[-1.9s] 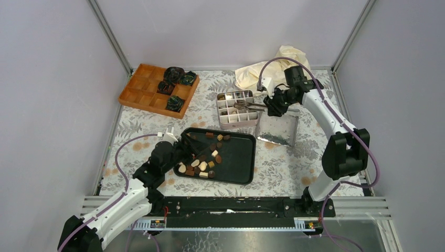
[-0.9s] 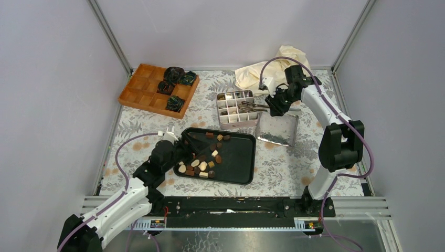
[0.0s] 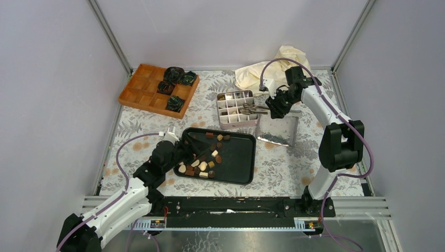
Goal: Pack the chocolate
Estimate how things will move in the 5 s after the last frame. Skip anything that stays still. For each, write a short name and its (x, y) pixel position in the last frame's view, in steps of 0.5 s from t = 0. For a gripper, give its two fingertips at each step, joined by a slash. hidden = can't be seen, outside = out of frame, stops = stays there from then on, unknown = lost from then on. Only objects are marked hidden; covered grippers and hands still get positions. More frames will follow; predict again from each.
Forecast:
metal tongs: (270, 111) (264, 124) (255, 146) (252, 156) (251, 159) (249, 157) (258, 154) (272, 133) (279, 116) (279, 113) (275, 120)
brown oval chocolate: (218, 159) (218, 159) (218, 159) (218, 159) (218, 159) (219, 156) (227, 152) (243, 127) (252, 107) stops
robot's left gripper: (205, 154)/(213, 146) (205, 149)/(214, 142) (200, 137)/(213, 131) (190, 149)/(204, 143) (189, 154)/(201, 146) (190, 156)/(202, 148) (192, 159)/(203, 150) (195, 158)/(206, 150) stops
robot's right gripper: (272, 117)/(275, 112) (268, 126)/(270, 120) (256, 161)/(257, 154) (254, 162)/(256, 153) (252, 166)/(254, 157) (252, 164)/(253, 157) (260, 161)/(261, 155) (272, 145)/(274, 140) (278, 120)/(282, 117) stops

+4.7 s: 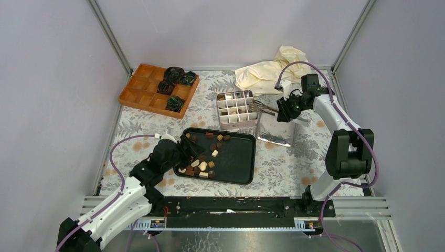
metal tongs: (279, 113) (273, 123) (266, 134) (261, 145) (257, 156) (256, 157) (256, 156) (256, 155) (250, 152) (246, 150) (244, 150)
robot's right gripper: (277, 120)/(282, 116) (277, 120)/(281, 116) (270, 133)/(272, 127) (261, 166)/(259, 159) (260, 165)/(260, 158) (260, 164)/(259, 157) (259, 164)/(259, 157) (259, 164)/(260, 157) (255, 159)/(256, 153) (251, 161)/(253, 153) (247, 159)/(248, 152)

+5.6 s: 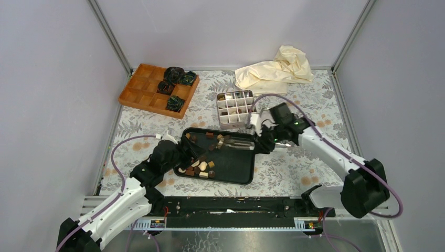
metal tongs: (254, 144) (263, 126) (259, 121) (256, 122) (254, 122) (253, 122) (253, 124) (254, 144) (250, 156) (245, 158) (241, 155)
white square chocolate: (220, 143) (233, 118) (230, 116) (228, 118) (227, 120) (225, 120) hidden hidden hidden hidden hidden
robot's right gripper: (254, 152)/(255, 147) (263, 132)/(265, 128) (259, 128)/(262, 125) (256, 129)/(259, 126) (254, 130)/(258, 126) (254, 129)/(258, 124) (255, 133)/(258, 126) (258, 154)/(258, 147) (255, 163)/(253, 155) (251, 162)/(249, 154) (246, 160)/(244, 152)

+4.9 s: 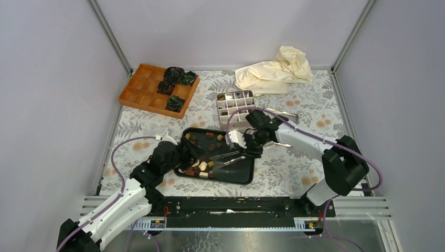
metal tongs: (241, 155) (239, 154) (242, 153) (253, 148) (260, 147) (259, 147) (258, 146) (257, 145) (265, 136) (266, 128) (268, 133)
caramel square chocolate: (211, 164) (210, 163) (213, 160) (222, 156) (227, 153) (227, 153) (227, 152) (226, 150) (233, 133) (236, 121) (237, 123)
robot's left gripper: (198, 161)/(208, 153) (198, 162)/(208, 154) (198, 162)/(208, 154) (198, 162)/(208, 154) (198, 162)/(208, 154) (198, 162)/(208, 154) (198, 163)/(208, 155) (198, 163)/(208, 155) (198, 163)/(208, 155) (201, 150)/(211, 144) (211, 108)/(217, 106)
robot's right gripper: (247, 159)/(245, 152) (245, 158)/(244, 152) (246, 158)/(245, 152) (258, 152)/(259, 147) (262, 154)/(263, 146) (263, 152)/(262, 144) (260, 153)/(260, 146) (261, 151)/(261, 146) (267, 143)/(268, 138) (267, 135)/(270, 131) (269, 139)/(271, 135)

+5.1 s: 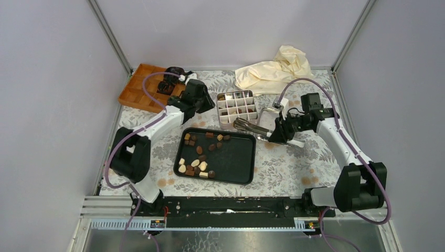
metal tongs: (268, 134) (269, 136) (269, 138) (269, 140) (269, 140) (269, 134) (269, 127) (271, 120) (269, 115) (263, 113) (261, 113)
white compartment box: (237, 109) (237, 109) (238, 109) (238, 109) (238, 109) (236, 105) (234, 101) (233, 96) (234, 97) stops
brown oval chocolate: (250, 110) (251, 110) (251, 109) (251, 109) (251, 109) (250, 108) (248, 106) (246, 102) (248, 104) stops
caramel square chocolate: (237, 124) (237, 127) (237, 131) (236, 133) (236, 133) (236, 127) (236, 121) (236, 114) (235, 111) (230, 112) (230, 113)
robot's left gripper: (210, 106)/(215, 104) (214, 104)/(218, 103) (215, 105)/(219, 104) (215, 104)/(220, 103) (217, 103)/(221, 103) (218, 106)/(218, 106) (214, 96)/(214, 96) (210, 94)/(210, 94) (211, 93)/(211, 93) (213, 95)/(213, 95) (214, 97)/(214, 97)
robot's right gripper: (269, 140)/(271, 136) (269, 147)/(271, 143) (270, 147)/(271, 144) (270, 147)/(271, 144) (270, 147)/(271, 144) (270, 148)/(272, 144) (270, 132)/(272, 128) (273, 128)/(274, 124) (271, 124)/(273, 119) (264, 119)/(266, 114) (263, 120)/(265, 115)

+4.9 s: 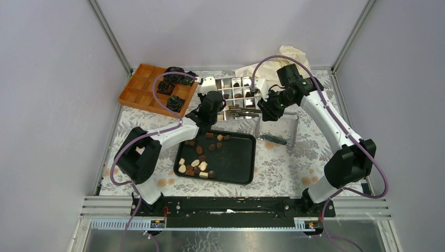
metal tongs: (261, 113) (260, 113) (274, 106) (285, 103) (286, 104) (285, 106) (285, 112) (274, 125) (262, 141) (256, 145) (247, 140)
white compartment box: (236, 99) (236, 100) (233, 105) (233, 107) (235, 104) (237, 104) (237, 109) stops
brown oval chocolate: (250, 106) (250, 107) (247, 112) (245, 115) (248, 112) (251, 110) hidden hidden hidden hidden hidden
caramel square chocolate: (230, 112) (229, 116) (225, 121) (222, 122) (225, 119) (229, 118) hidden hidden hidden hidden hidden
robot's left gripper: (214, 97)/(214, 97) (214, 98)/(214, 98) (212, 101)/(212, 101) (213, 99)/(213, 99) (213, 96)/(213, 96) (215, 93)/(215, 93) (217, 106)/(217, 106) (209, 102)/(222, 99) (184, 107)/(203, 102) (175, 137)/(190, 131) (174, 143)/(188, 136)
robot's right gripper: (263, 119)/(265, 114) (263, 122)/(265, 115) (274, 112)/(276, 108) (284, 111)/(287, 108) (285, 110)/(287, 107) (285, 114)/(287, 111) (284, 119)/(286, 116) (279, 127)/(282, 122) (264, 151)/(265, 142) (259, 151)/(259, 142) (251, 145)/(252, 138)

